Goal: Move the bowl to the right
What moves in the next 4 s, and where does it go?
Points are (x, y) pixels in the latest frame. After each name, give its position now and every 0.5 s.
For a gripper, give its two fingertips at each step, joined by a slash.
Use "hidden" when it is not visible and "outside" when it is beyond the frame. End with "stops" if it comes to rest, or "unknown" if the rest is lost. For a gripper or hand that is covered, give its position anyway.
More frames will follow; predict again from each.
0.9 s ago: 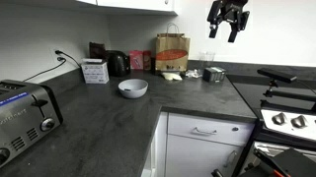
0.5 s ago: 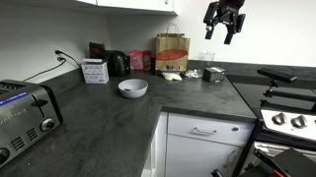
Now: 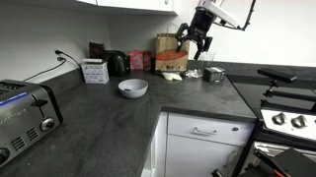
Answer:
light gray bowl: (133, 88) (133, 88) (133, 88) (133, 88) (133, 88) (134, 88) (139, 87) (157, 84) (170, 88)
dark marker: (130, 90) (130, 90) (130, 90) (130, 90) (133, 90) (138, 90) (144, 88) (163, 85) (176, 89)
gripper: (195, 59)/(178, 52) (173, 69)/(157, 65) (164, 80)/(150, 78) (156, 88)/(142, 85) (149, 90)/(143, 90) (147, 89)/(146, 89) (153, 85)/(152, 85) (172, 82)/(172, 82) (188, 87)/(187, 87)

